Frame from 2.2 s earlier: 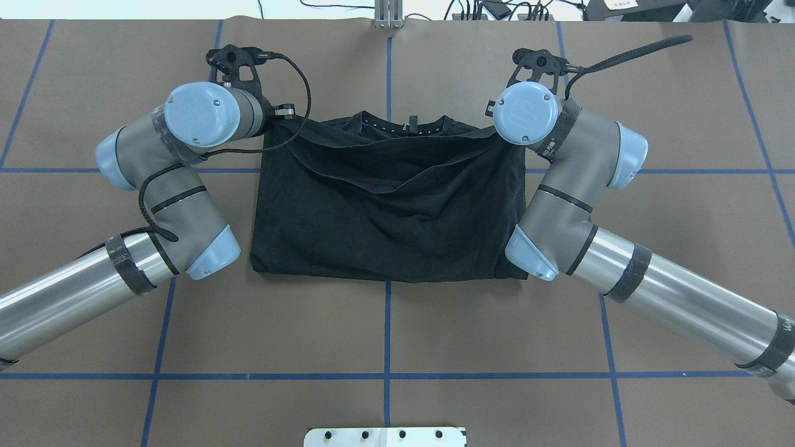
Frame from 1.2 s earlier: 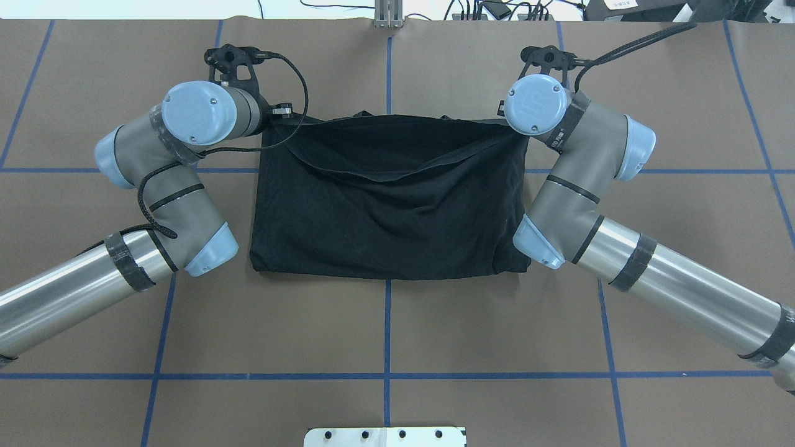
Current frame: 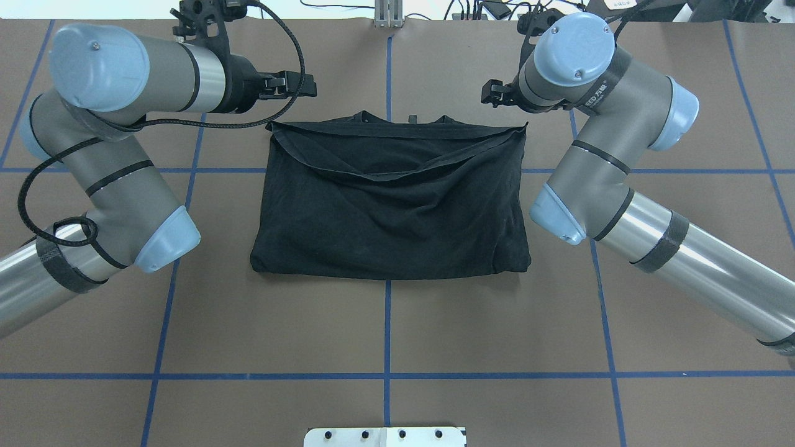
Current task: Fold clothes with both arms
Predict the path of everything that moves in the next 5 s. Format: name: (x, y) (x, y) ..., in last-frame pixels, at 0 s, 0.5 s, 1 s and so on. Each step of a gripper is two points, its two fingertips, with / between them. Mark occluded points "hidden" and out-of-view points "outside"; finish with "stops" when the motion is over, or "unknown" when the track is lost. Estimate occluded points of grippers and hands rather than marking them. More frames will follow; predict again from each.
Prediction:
black T-shirt: (390, 199) (390, 199) (390, 199) (390, 199) (390, 199) (391, 199) (391, 199) (355, 190) (316, 168) (298, 152) (296, 150)
robot's left gripper: (266, 94)/(312, 91) (233, 172)/(273, 173) (238, 221)/(277, 225) (250, 245)/(287, 251) (256, 259)/(279, 263) (267, 261)/(269, 261) (264, 259)/(265, 259) (211, 190)/(211, 190) (185, 85)/(186, 86) (202, 47)/(203, 47) (170, 33)/(196, 48)
robot's right gripper: (495, 104)/(542, 108) (491, 112)/(539, 116) (493, 117)/(540, 121) (493, 119)/(540, 123) (492, 120)/(540, 123) (490, 122)/(537, 126) (487, 126)/(534, 129) (485, 129)/(533, 132) (482, 134)/(529, 137) (479, 138)/(526, 140) (454, 140)/(499, 145)

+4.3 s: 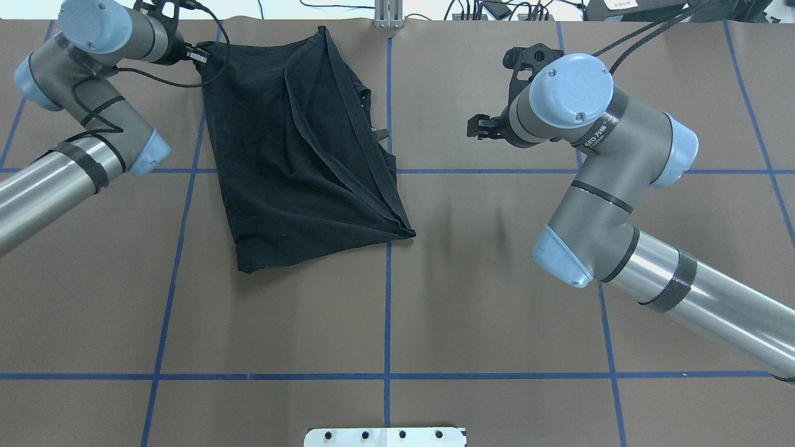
black T-shirt: (301, 153) (296, 150) (296, 150) (296, 150) (296, 150) (296, 150) (296, 152) (313, 171) (342, 198) (348, 201) (348, 201)
robot's left gripper: (198, 55)/(199, 56) (192, 41)/(202, 45) (145, 44)/(181, 65) (136, 56)/(172, 75) (138, 59)/(173, 77) (138, 59)/(174, 77) (138, 59)/(174, 77) (138, 59)/(175, 75) (141, 60)/(177, 75) stops
robot's right gripper: (480, 135)/(528, 138) (471, 143)/(518, 145) (418, 132)/(460, 141) (361, 141)/(402, 156) (366, 157)/(401, 169) (374, 163)/(387, 167) (376, 165)/(377, 166) (386, 200)/(388, 201) (429, 238)/(431, 239) (422, 219)/(440, 221) (374, 210)/(421, 209)

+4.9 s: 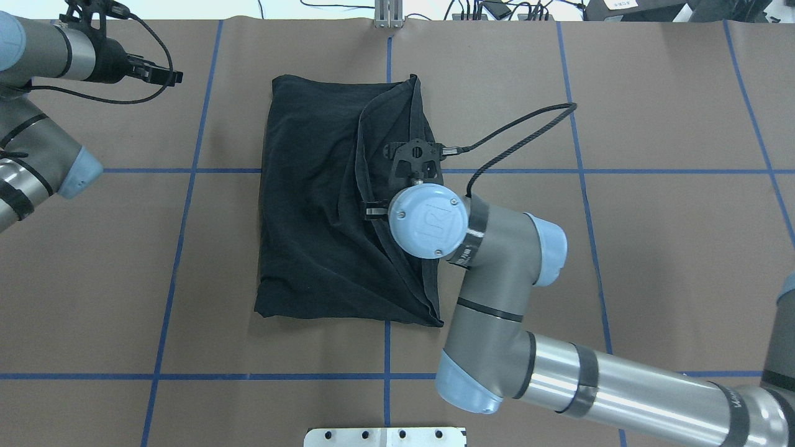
robot's left gripper: (145, 62)/(182, 77) (145, 62)/(182, 77) (145, 63)/(181, 78) (145, 63)/(181, 78) (145, 63)/(181, 78) (144, 63)/(181, 78) (145, 63)/(181, 78) (146, 64)/(182, 80) (147, 65)/(183, 80) (153, 71)/(188, 86) (156, 74)/(191, 89)
robot's right gripper: (380, 209)/(427, 209) (357, 214)/(397, 206) (364, 215)/(388, 209) (367, 213)/(380, 210) (368, 212)/(374, 210) (369, 209)/(370, 209) (385, 206)/(385, 206) (448, 225)/(448, 225) (446, 227)/(457, 225) (404, 241)/(450, 236) (403, 279)/(439, 276)

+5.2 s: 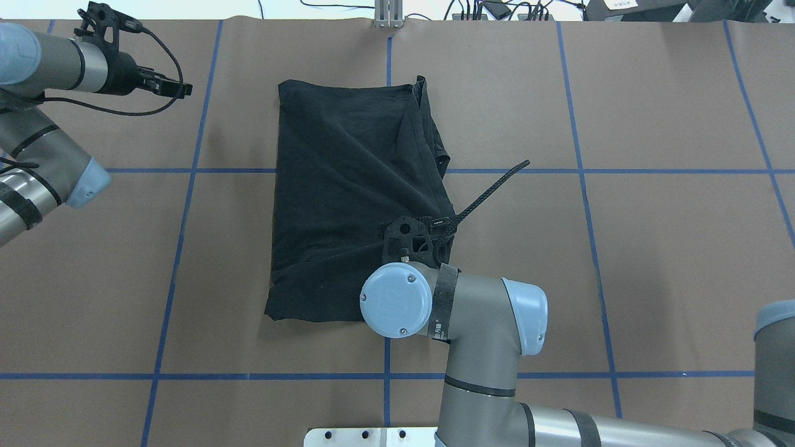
robot's left gripper: (156, 74)/(191, 90) (156, 74)/(191, 90) (156, 74)/(191, 90) (156, 75)/(192, 90) (157, 74)/(193, 89) (191, 94)/(227, 100) (246, 183)/(280, 177) (255, 271)/(288, 263) (271, 316)/(303, 305) (294, 319)/(314, 311) (303, 314)/(304, 314)
robot's right gripper: (417, 281)/(433, 279) (428, 281)/(428, 281) (431, 277)/(432, 277) (472, 297)/(473, 297) (479, 314)/(482, 314) (440, 273)/(486, 270) (438, 255)/(490, 255) (467, 267)/(517, 266) (476, 267)/(524, 267) stops

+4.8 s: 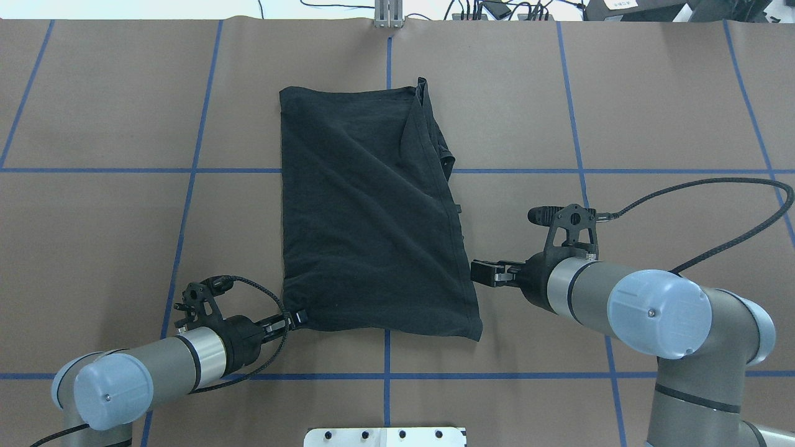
robot's right gripper: (475, 266)/(523, 266) (468, 268)/(514, 275) (416, 267)/(457, 287) (398, 285)/(440, 306) (407, 298)/(450, 318) (408, 302)/(449, 320) (419, 305)/(433, 312) (427, 301)/(448, 310) (420, 307)/(466, 324) stops

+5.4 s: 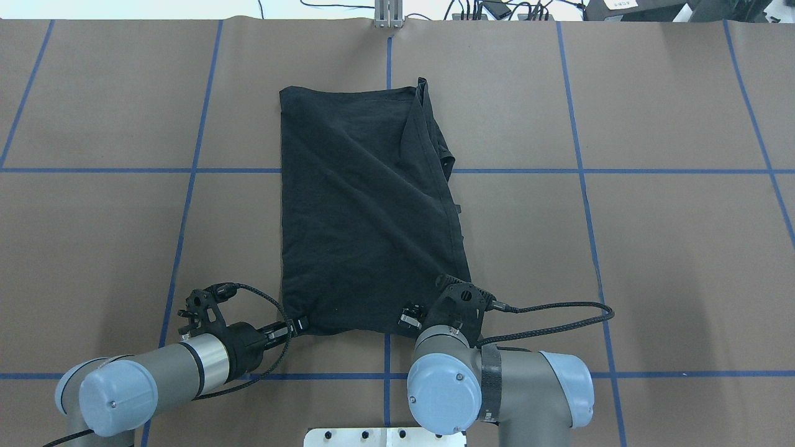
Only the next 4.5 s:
black T-shirt: (371, 212) (371, 212) (371, 212) (371, 212) (371, 212) (371, 212) (371, 212) (371, 212) (372, 215) (382, 240)
robot's left gripper: (306, 321)/(308, 321) (306, 322)/(308, 321) (306, 322)/(308, 321) (306, 322)/(308, 321) (306, 322)/(308, 322) (306, 322)/(308, 322) (306, 322)/(308, 322) (306, 322)/(308, 321) (312, 322)/(314, 321) (325, 325)/(327, 325)
robot's right gripper: (423, 310)/(458, 325) (415, 310)/(448, 325) (417, 309)/(438, 319) (414, 306)/(447, 319) (423, 309)/(461, 324) (422, 310)/(457, 324) (420, 309)/(446, 321) (431, 311)/(434, 312) (429, 307)/(430, 307) (441, 339)/(443, 340)

